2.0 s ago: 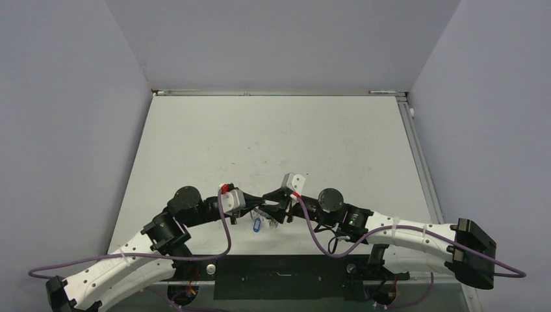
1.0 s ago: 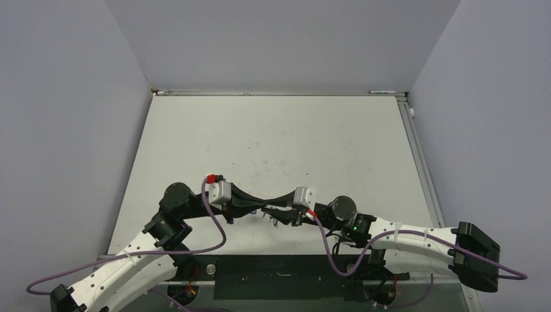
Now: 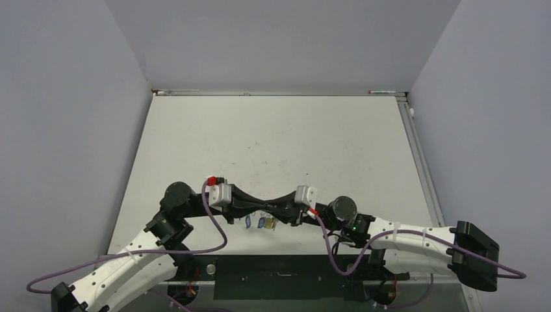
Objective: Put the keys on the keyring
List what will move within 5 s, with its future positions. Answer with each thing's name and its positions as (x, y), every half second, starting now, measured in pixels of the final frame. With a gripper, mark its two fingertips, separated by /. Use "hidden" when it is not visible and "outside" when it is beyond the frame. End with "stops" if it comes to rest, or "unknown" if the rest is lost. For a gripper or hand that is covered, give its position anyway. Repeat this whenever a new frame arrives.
metal keyring with tagged keys: (261, 217) (262, 215) (270, 199) (298, 170) (326, 140) (339, 133) (347, 137) (349, 138) (349, 138) (347, 138) (341, 137)
key with black tag: (341, 234) (341, 234) (341, 234) (341, 234) (341, 234) (341, 234) (341, 234) hidden hidden (308, 228) (298, 228)
robot's left gripper: (268, 203)/(268, 206) (267, 205)/(266, 219) (258, 185)/(263, 215) (263, 178)/(277, 201) (298, 196)/(311, 212) (334, 208)/(343, 223) (335, 222)/(340, 234) (339, 227)/(343, 235) (341, 229)/(342, 231) (320, 223)/(321, 225) (284, 222)/(285, 224)
robot's right gripper: (261, 206)/(262, 201) (264, 206)/(265, 202) (273, 196)/(275, 191) (299, 162)/(303, 159) (333, 124)/(338, 123) (343, 124)/(348, 123) (351, 125)/(357, 124) (351, 126)/(356, 124) (351, 126)/(356, 125) (350, 126)/(355, 125) (340, 128)/(345, 126)

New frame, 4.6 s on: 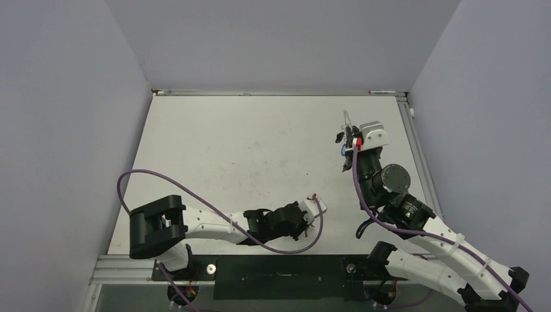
metal keyring with tagged keys: (346, 138) (339, 137) (335, 137) (334, 137) (334, 137) (334, 138) (333, 138) (333, 138) (333, 138) (327, 143) (317, 151)
key with black tag: (308, 228) (294, 227) (285, 226) (286, 225) (286, 225) (285, 225) (283, 226) (285, 226) (283, 223) (276, 214) (269, 205)
robot's left gripper: (308, 221)/(309, 223) (277, 219)/(283, 224) (275, 221)/(282, 227) (278, 218)/(284, 222) (278, 220)/(284, 224) (275, 217)/(284, 222) (274, 217)/(279, 220) (277, 220)/(278, 221) (278, 218)/(279, 219) (275, 211)/(276, 212) (261, 195)/(263, 196)
robot's right gripper: (348, 127)/(353, 125) (336, 128)/(341, 127) (334, 129)/(339, 127) (333, 129)/(338, 127) (333, 129)/(338, 128) (333, 130)/(338, 128) (333, 130)/(337, 128) (333, 130)/(337, 128) (333, 130)/(337, 128) (329, 131)/(333, 129) (316, 141)/(320, 138)

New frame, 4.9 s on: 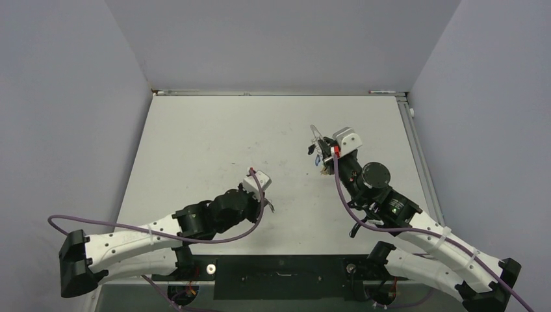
metal keyring with tagged keys: (320, 148) (308, 160) (295, 172) (290, 184) (287, 197) (284, 210) (281, 216) stops
robot's left gripper: (266, 200)/(268, 201) (247, 187)/(249, 188) (242, 179)/(243, 181) (248, 175)/(249, 177) (261, 179)/(261, 181) (266, 187)/(266, 189) (267, 190)/(268, 193) stops
robot's right gripper: (319, 139)/(323, 137) (304, 150)/(307, 147) (293, 164)/(295, 160) (290, 177)/(292, 173) (283, 186)/(285, 182) (277, 198)/(279, 194) (273, 205)/(274, 201) (273, 204)/(274, 200) stops

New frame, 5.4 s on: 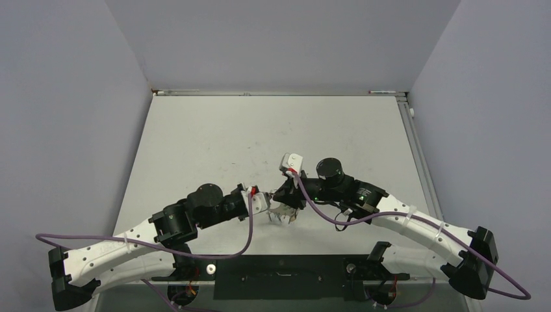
metal keyring with tagged keys: (282, 212) (282, 211) (282, 208) (282, 205) (282, 204) (282, 202) (282, 200) (282, 198) (280, 198) (279, 198) (274, 204)
robot's left gripper: (267, 193)/(268, 195) (265, 188)/(265, 190) (263, 188)/(264, 190) (257, 181)/(265, 203) (267, 188)/(270, 204) (271, 193)/(273, 205) (271, 194)/(273, 206) (271, 188)/(273, 198) (272, 187)/(274, 193) (273, 188)/(274, 191) (271, 186)/(272, 188)

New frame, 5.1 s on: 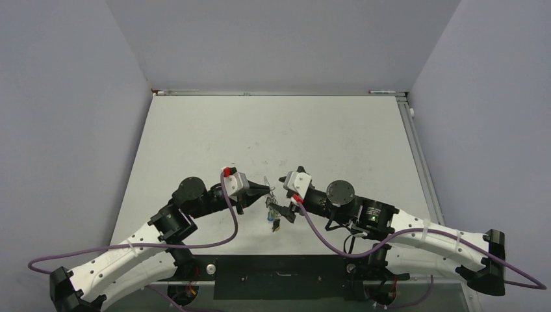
metal keyring with tagged keys: (272, 205) (267, 208) (266, 214) (267, 216) (267, 217) (269, 217) (275, 212) (273, 212) stops
key with black tag: (270, 203) (266, 208) (267, 215) stops
robot's left gripper: (269, 187)/(270, 189) (266, 193)/(267, 195) (267, 198)/(268, 200) (268, 200)/(268, 202) (268, 202)/(268, 204) (266, 196)/(268, 204) (265, 191)/(267, 200) (267, 191)/(269, 199) (269, 194)/(270, 200) (271, 197)/(271, 200) (270, 198)/(270, 201)
robot's right gripper: (270, 203)/(279, 179) (275, 197)/(279, 183) (272, 200)/(274, 189) (270, 202)/(271, 194) (269, 203)/(269, 198) (271, 203)/(271, 200) (273, 197)/(273, 194) (272, 199)/(272, 196) (272, 200)/(272, 197) (272, 201)/(272, 197) (271, 203)/(272, 189)

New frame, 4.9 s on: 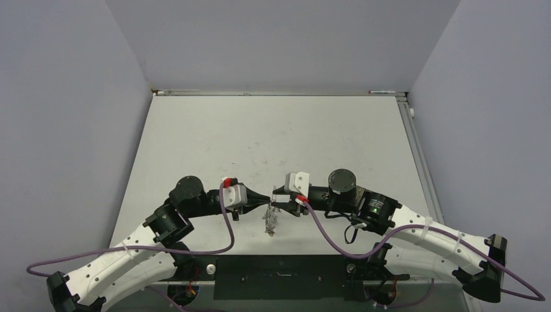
robot's left gripper: (270, 198)/(270, 200) (269, 199)/(270, 201) (268, 200)/(269, 202) (268, 200)/(268, 202) (261, 184)/(267, 207) (257, 179)/(263, 198) (266, 188)/(268, 199) (267, 191)/(268, 198) stops
robot's right gripper: (271, 203)/(272, 192) (270, 199)/(272, 187) (270, 205)/(270, 195) (269, 203)/(269, 199) (271, 201)/(271, 198) (276, 195)/(277, 192) (273, 197)/(273, 193) (270, 198)/(271, 194) (270, 198)/(270, 195) (270, 198)/(271, 191) (274, 194)/(279, 177)

